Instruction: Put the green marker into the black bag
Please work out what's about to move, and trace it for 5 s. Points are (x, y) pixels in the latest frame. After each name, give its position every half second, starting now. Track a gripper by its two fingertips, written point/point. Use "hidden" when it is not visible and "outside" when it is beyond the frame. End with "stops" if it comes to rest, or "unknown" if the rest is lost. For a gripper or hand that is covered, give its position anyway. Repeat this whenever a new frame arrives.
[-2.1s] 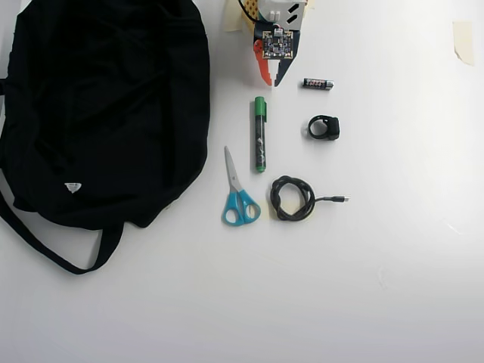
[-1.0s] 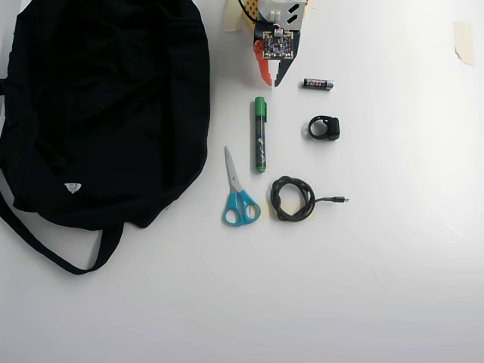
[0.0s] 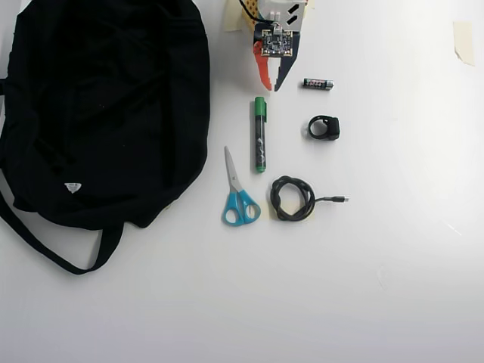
gripper: (279, 96)/(279, 97) (303, 117)/(303, 118) (312, 157)/(312, 157) (304, 203)/(304, 203) (301, 205)/(300, 205) (304, 155)/(304, 155) (293, 120)/(293, 120) (289, 106)/(289, 106) (289, 105)/(289, 105) (287, 103)/(287, 103) (273, 101)/(259, 109)

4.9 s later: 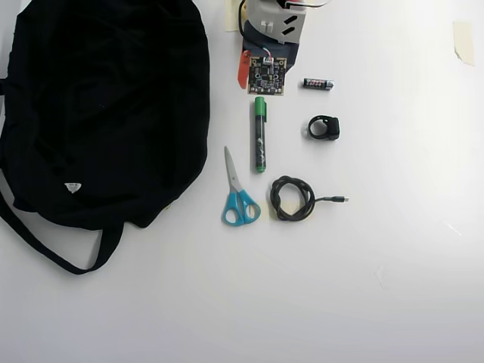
green marker: (260, 134) (260, 134) (260, 134) (260, 134) (260, 134) (260, 134) (263, 134) (267, 133) (267, 136) (271, 127) (272, 112)
gripper: (274, 103)/(261, 109) (272, 110)/(253, 121) (274, 125)/(256, 137) (285, 133)/(267, 145) (281, 134)/(265, 145) (281, 133)/(265, 143) (280, 131)/(276, 134) (279, 132)/(276, 134) (280, 135)/(276, 138) (282, 126)/(277, 129) (283, 110)/(278, 112)

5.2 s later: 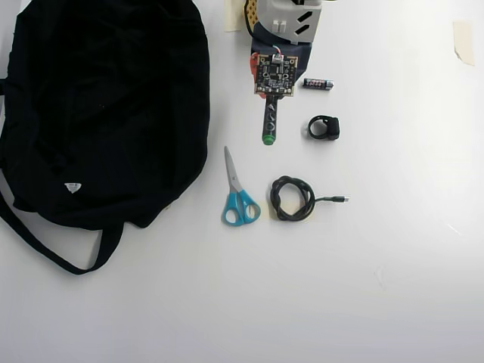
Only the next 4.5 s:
green marker: (272, 107) (245, 105) (198, 97) (151, 89) (113, 83) stops
gripper: (283, 110)/(278, 112) (265, 111)/(260, 112) (181, 88)/(176, 86) (141, 113)/(134, 110) (240, 135)/(228, 138) (289, 74)/(289, 74) (302, 90)/(302, 90) (289, 95)/(289, 95) (287, 90)/(287, 90) (287, 90)/(287, 90)

